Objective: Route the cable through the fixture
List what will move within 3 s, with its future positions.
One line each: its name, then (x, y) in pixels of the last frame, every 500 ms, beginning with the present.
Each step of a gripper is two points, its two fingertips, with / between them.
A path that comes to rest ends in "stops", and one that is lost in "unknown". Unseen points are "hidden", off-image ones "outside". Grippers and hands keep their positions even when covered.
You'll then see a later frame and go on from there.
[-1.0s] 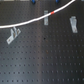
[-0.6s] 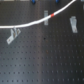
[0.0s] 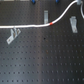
white cable with red band: (50, 24) (46, 20) (43, 20) (43, 23) (43, 20) (43, 21) (43, 23)
robot gripper: (79, 4)/(79, 3) (72, 8)/(72, 6) (67, 13)/(68, 11) (62, 19)/(63, 17) (62, 15)/(63, 13) (62, 20)/(62, 18) (61, 25)/(62, 23)

